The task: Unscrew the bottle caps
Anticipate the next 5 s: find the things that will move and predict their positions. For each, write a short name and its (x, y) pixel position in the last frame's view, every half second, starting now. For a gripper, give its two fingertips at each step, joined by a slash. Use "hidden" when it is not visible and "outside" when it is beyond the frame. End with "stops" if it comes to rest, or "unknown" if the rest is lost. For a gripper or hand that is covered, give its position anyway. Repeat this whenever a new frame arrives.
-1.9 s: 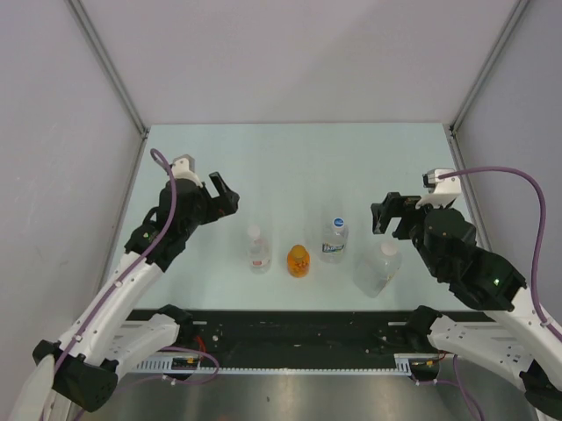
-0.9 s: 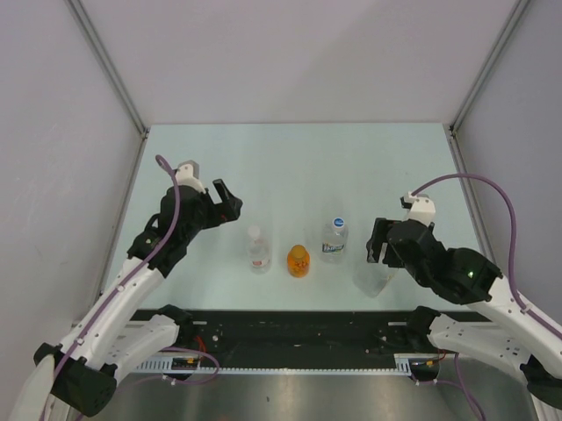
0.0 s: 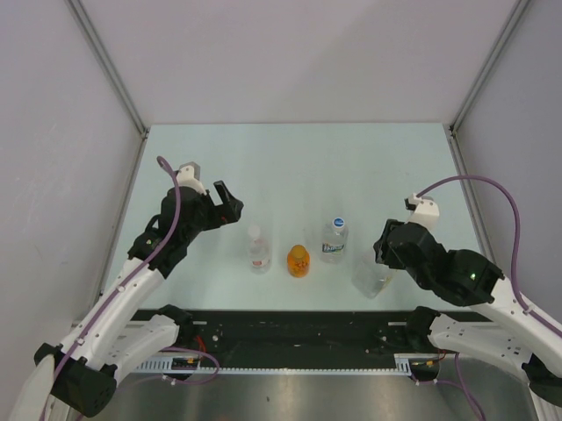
large clear plastic bottle: (375, 268) (379, 252) (369, 202) (349, 169) (321, 185) (308, 198) (307, 204) (308, 200) (306, 199) (306, 203) (306, 204)
white bottle cap: hidden hidden hidden hidden (355, 155) (351, 159) (345, 162) (343, 157) (337, 155) (329, 153) (328, 157)
robot's left gripper: (213, 210)/(241, 203) (206, 188)/(235, 180) (228, 153)/(255, 156) (268, 133)/(278, 159) (268, 140)/(268, 167) (278, 149)/(279, 176) (303, 174)/(301, 195) (296, 176)/(296, 201) (296, 180)/(299, 202) (303, 187)/(306, 210) (303, 186)/(308, 209)
robot's right gripper: (377, 245)/(393, 247) (386, 229)/(402, 231) (404, 168)/(421, 171) (381, 130)/(395, 133) (346, 146)/(351, 150) (344, 151)/(347, 152) (336, 157)/(339, 157) (335, 150)/(339, 151) (329, 148)/(333, 150) (320, 146)/(325, 148) (318, 151)/(325, 152)

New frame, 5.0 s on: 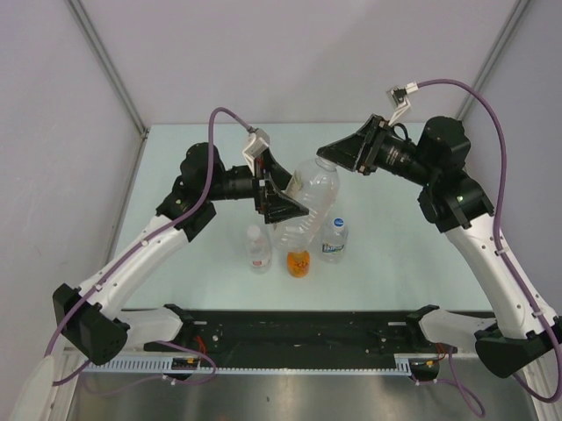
large clear plastic bottle: (306, 204) (306, 207) (306, 204) (303, 187) (299, 170) (291, 160) (292, 160) (295, 163) stops
white bottle cap: (328, 157) (328, 161) (329, 160) (326, 145) (323, 130) (315, 119) (315, 119) hidden hidden hidden hidden
robot's left gripper: (303, 186)/(308, 209) (308, 194)/(310, 209) (309, 194)/(310, 211) (303, 178)/(310, 196) (285, 149)/(305, 167) (282, 150)/(304, 167) (284, 153)/(307, 170) (286, 155)/(308, 172) stops
robot's right gripper: (318, 151)/(325, 152) (319, 155)/(326, 155) (318, 160)/(329, 160) (333, 151)/(352, 154) (351, 139)/(374, 146) (315, 130)/(342, 136) (312, 118)/(335, 125) (315, 120)/(331, 125) stops

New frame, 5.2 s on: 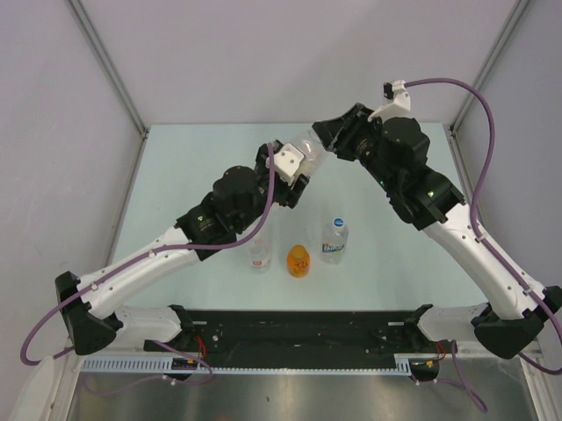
large clear plastic bottle: (296, 167) (300, 176) (306, 194) (308, 214) (304, 229) (303, 232) (307, 216) (312, 184) (318, 177) (309, 171) (307, 170)
white bottle cap: hidden hidden (332, 150) (335, 171) (334, 193) (335, 198) (336, 180) (334, 145) (344, 138) (335, 132) (333, 132)
robot's left gripper: (287, 158)/(309, 176) (293, 164)/(312, 185) (308, 179)/(314, 201) (314, 205)/(304, 228) (312, 218)/(296, 239) (311, 223)/(294, 243) (318, 203)/(311, 225) (309, 175)/(314, 198) (307, 165)/(324, 188) (297, 162)/(320, 181) (298, 163)/(321, 182)
robot's right gripper: (319, 125)/(329, 128) (321, 130)/(331, 132) (326, 148)/(334, 142) (327, 182)/(328, 167) (329, 204)/(325, 186) (331, 212)/(325, 194) (330, 199)/(327, 168) (339, 162)/(351, 140) (338, 136)/(357, 134) (329, 131)/(351, 135) (329, 130)/(346, 132)

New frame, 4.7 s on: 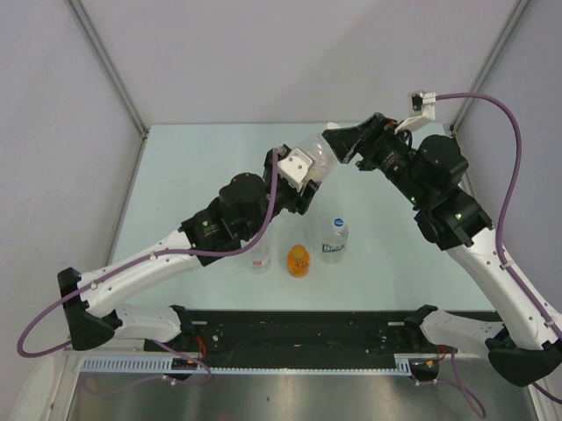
large clear plastic bottle: (306, 169) (308, 171) (309, 172) (311, 178) (310, 208) (307, 231) (305, 238) (301, 217) (297, 182) (277, 158) (263, 155)
white bottle cap: (333, 131) (334, 132) (334, 133) (339, 140) (340, 169) (340, 196) (339, 209) (349, 198) (387, 138) hidden hidden
robot's left gripper: (297, 163)/(320, 181) (298, 163)/(321, 182) (299, 164)/(321, 183) (303, 170)/(321, 193) (309, 194)/(309, 220) (314, 217)/(299, 241) (312, 227)/(293, 248) (308, 206)/(294, 228) (301, 172)/(301, 193) (261, 138)/(277, 157) (257, 142)/(274, 163)
robot's right gripper: (326, 131)/(348, 135) (330, 130)/(344, 132) (332, 132)/(341, 133) (333, 142)/(342, 139) (332, 172)/(335, 160) (338, 207)/(334, 189) (337, 223)/(331, 205) (343, 201)/(339, 184) (383, 132)/(392, 123) (389, 168)/(400, 172) (381, 188)/(391, 192)

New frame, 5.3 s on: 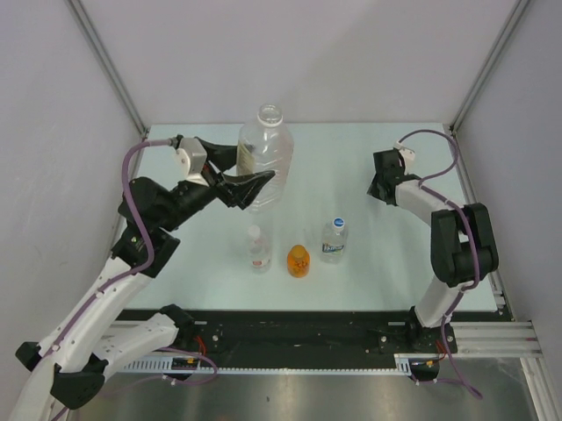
large clear plastic bottle: (263, 161) (270, 169) (273, 170) (278, 170) (285, 171) (300, 173) (313, 181) (318, 189) (322, 194) (325, 195) (331, 188)
robot's left gripper: (256, 148)/(273, 170) (261, 156)/(278, 177) (267, 157)/(284, 178) (267, 158)/(285, 178) (268, 157)/(286, 176) (294, 162)/(308, 183) (319, 179)/(327, 200) (319, 183)/(327, 204) (321, 184)/(329, 206) (322, 183)/(330, 205) (310, 165)/(326, 196)
robot's right gripper: (377, 192)/(387, 196) (373, 195)/(382, 199) (370, 195)/(379, 199) (367, 196)/(379, 202) (378, 176)/(390, 184) (371, 135)/(385, 137) (349, 151)/(364, 146) (338, 154)/(358, 150) (344, 154)/(366, 152) (342, 159)/(355, 157) (350, 153)/(360, 153)

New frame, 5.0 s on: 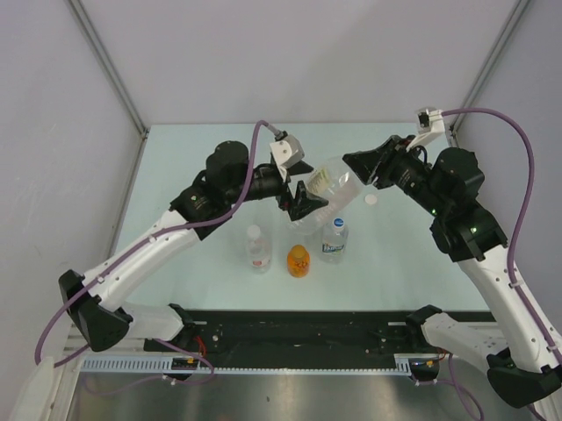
large clear plastic bottle: (328, 193) (362, 162) (389, 161) (400, 156) (395, 163) (393, 168) stops
robot's left gripper: (313, 169)/(327, 200) (248, 136)/(283, 153) (221, 164)/(256, 176) (224, 175)/(257, 186) (228, 177)/(261, 187) (230, 177)/(262, 188) (230, 179)/(263, 189) (232, 180)/(265, 191) (231, 180)/(264, 190) (230, 179)/(263, 185) (235, 186)/(266, 193)
robot's right gripper: (348, 155)/(358, 154) (406, 105)/(420, 110) (408, 127)/(420, 132) (408, 132)/(420, 136) (405, 137)/(417, 141) (397, 138)/(414, 144) (395, 139)/(415, 147) (397, 136)/(418, 145) (388, 138)/(420, 154) (361, 179)/(395, 186) (321, 214)/(352, 209)

